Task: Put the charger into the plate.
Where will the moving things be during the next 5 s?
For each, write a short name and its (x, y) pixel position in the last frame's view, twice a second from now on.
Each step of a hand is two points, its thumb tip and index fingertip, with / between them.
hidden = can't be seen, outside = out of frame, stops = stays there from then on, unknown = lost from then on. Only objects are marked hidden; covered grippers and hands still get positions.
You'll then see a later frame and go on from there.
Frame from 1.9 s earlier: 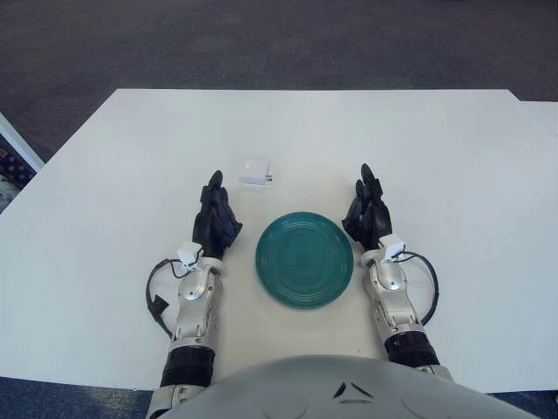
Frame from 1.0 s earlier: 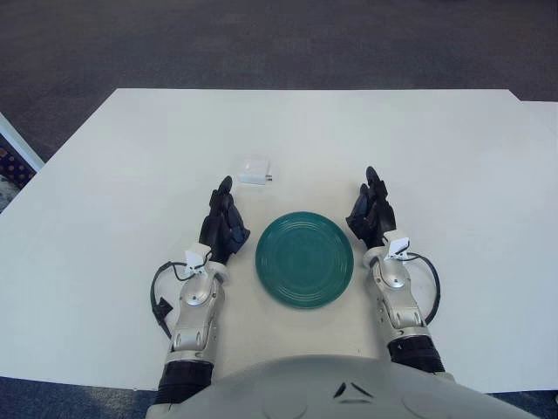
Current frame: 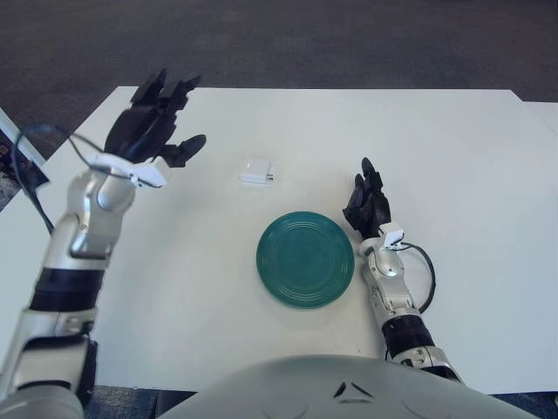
left robot hand: (205, 137)/(200, 77) (219, 143)/(228, 87) (229, 170)/(248, 113) (240, 189)/(259, 129) (236, 202)/(253, 150) (238, 200)/(253, 152) (241, 196)/(255, 150) (240, 199)/(251, 155) (241, 198)/(252, 155) (242, 194)/(250, 152) (243, 194)/(250, 152)
right robot hand: (358, 175)/(364, 158) (361, 171)/(369, 155) (365, 178)/(372, 161) (365, 179)/(371, 162) (362, 180)/(368, 164) (359, 182)/(365, 166) (358, 185)/(364, 169) (356, 186)/(362, 169) (355, 186)/(361, 169) (353, 183)/(359, 167) (352, 181)/(359, 166)

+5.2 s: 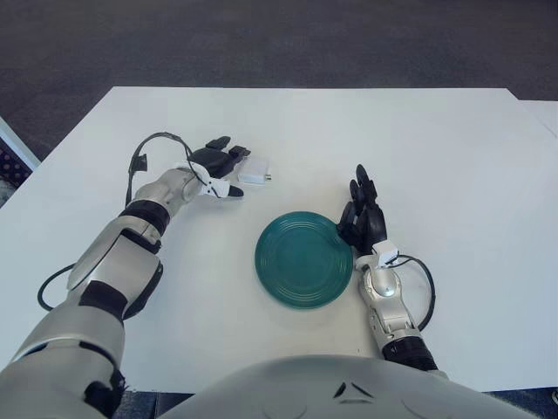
white charger: (255, 171) (255, 171) (255, 171) (255, 171) (256, 172) (256, 173) (257, 173) (257, 173) (254, 171) (246, 169) (243, 168)
left robot hand: (243, 194)/(250, 153) (246, 185)/(251, 144) (250, 182)/(253, 142) (255, 181)/(257, 144) (257, 184)/(259, 151) (259, 187)/(262, 157) (259, 188)/(262, 158) (260, 188)/(262, 158) (254, 187)/(262, 156) (245, 183)/(262, 153) (242, 182)/(261, 153)
right robot hand: (352, 180)/(359, 165) (353, 179)/(360, 163) (351, 178)/(358, 162) (350, 179)/(356, 163) (349, 183)/(355, 168) (347, 188)/(353, 172) (344, 191)/(351, 176) (342, 193)/(349, 177) (345, 192)/(353, 176) (352, 188)/(360, 172) (357, 183)/(367, 167)

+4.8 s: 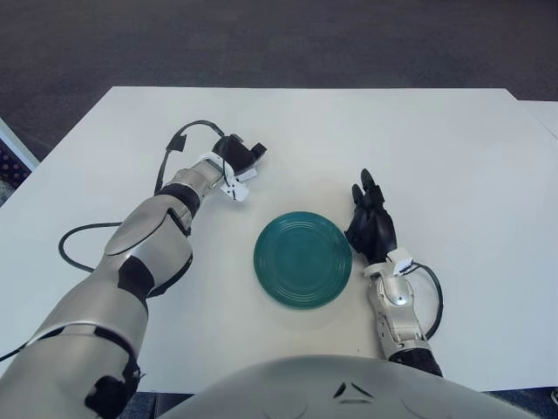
white charger: (242, 168) (243, 168) (243, 166) (249, 158) (255, 130) (266, 114) (292, 181) (293, 214) (289, 236) (286, 253) (284, 259)
left robot hand: (242, 182)/(262, 155) (242, 182)/(259, 152) (242, 180)/(255, 153) (243, 175)/(262, 141) (246, 148)/(271, 113) (255, 132)/(283, 98) (276, 195)/(316, 166) (275, 226)/(320, 202) (271, 245)/(317, 227) (268, 258)/(314, 247) (267, 262)/(315, 255)
right robot hand: (355, 184)/(364, 168) (361, 182)/(371, 166) (362, 180)/(372, 165) (364, 178)/(374, 162) (361, 176)/(370, 161) (362, 175)/(370, 160) (364, 176)/(373, 160) (366, 176)/(374, 160) (364, 174)/(372, 158) (362, 173)/(370, 157) (361, 172)/(368, 156)

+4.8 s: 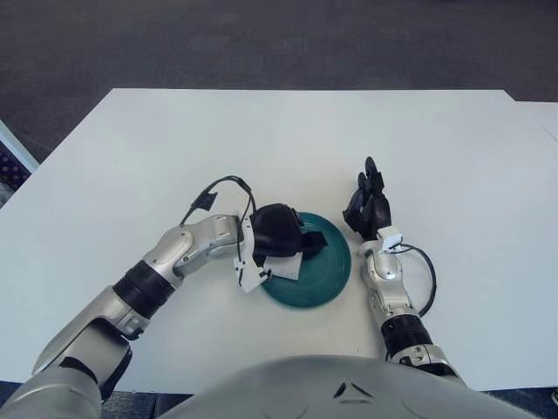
white charger: (284, 261) (285, 257) (293, 254) (309, 250) (314, 247) stops
left robot hand: (266, 264)/(311, 256) (270, 260)/(319, 255) (278, 257)/(324, 244) (286, 241)/(315, 202) (280, 222)/(294, 168) (267, 200)/(270, 161) (246, 175)/(233, 156) (226, 192)/(209, 177) (232, 191)/(220, 174) (239, 186)/(229, 170) (243, 180)/(235, 164)
right robot hand: (361, 173)/(369, 157) (360, 171)/(367, 156) (361, 171)/(368, 155) (359, 172)/(367, 156) (356, 171)/(363, 155) (358, 170)/(367, 154) (359, 169)/(368, 153) (361, 170)/(369, 155) (360, 171)/(368, 155) (357, 176)/(365, 160) (357, 184)/(366, 167)

